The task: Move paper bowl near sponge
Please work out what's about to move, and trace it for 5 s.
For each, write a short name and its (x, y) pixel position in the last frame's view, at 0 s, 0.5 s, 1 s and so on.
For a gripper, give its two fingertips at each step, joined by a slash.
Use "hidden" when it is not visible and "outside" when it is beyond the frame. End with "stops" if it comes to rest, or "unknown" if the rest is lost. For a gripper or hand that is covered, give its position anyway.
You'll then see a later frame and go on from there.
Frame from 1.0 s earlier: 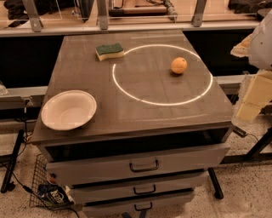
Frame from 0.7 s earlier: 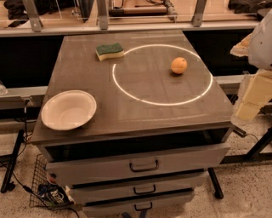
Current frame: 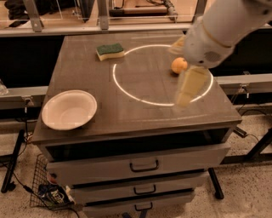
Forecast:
white paper bowl: (69, 110) (69, 110) (69, 110) (69, 110) (69, 110) (69, 110) (69, 110) (69, 110) (69, 110) (73, 106) (77, 102)
robot gripper: (178, 108)/(170, 50) (159, 108)/(147, 52) (149, 108)/(135, 54) (125, 113)/(105, 63) (109, 114)/(86, 65) (96, 111)/(74, 65) (86, 113)/(69, 70) (79, 115)/(67, 77) (71, 118)/(65, 85) (74, 106)/(70, 82) (77, 95)/(75, 79)

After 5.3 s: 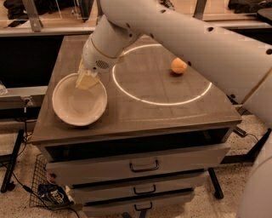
white paper bowl: (79, 100) (92, 83) (104, 66) (105, 63) (108, 53) (119, 40) (127, 34) (133, 35) (139, 41) (140, 45) (139, 47)
robot gripper: (79, 87)/(78, 77) (92, 70)/(92, 58) (104, 53)/(106, 40) (105, 51)/(107, 39) (110, 42)/(112, 32) (124, 32)/(126, 25) (133, 28)/(136, 24) (140, 30)/(143, 26) (147, 36)/(148, 33) (147, 40)/(149, 37) (142, 43)/(146, 41)

